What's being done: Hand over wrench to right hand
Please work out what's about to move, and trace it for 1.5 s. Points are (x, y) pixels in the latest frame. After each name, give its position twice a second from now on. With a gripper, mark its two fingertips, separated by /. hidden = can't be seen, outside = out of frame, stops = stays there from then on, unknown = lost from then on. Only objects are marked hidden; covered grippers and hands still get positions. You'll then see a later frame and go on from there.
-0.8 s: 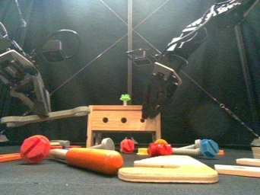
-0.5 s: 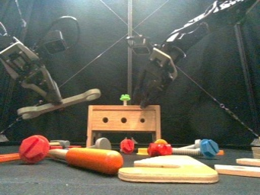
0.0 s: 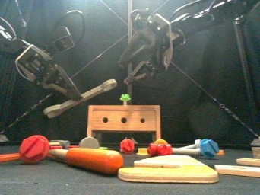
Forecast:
grey toy wrench: (80, 99) (90, 96) (98, 94) (102, 95)
left gripper: (81, 99)/(77, 99) (91, 97)/(87, 97) (98, 96)/(94, 96) (103, 97)/(99, 96)
right gripper: (121, 67)/(126, 82) (115, 67)/(126, 90) (112, 72)/(124, 92) (113, 83)/(121, 87)

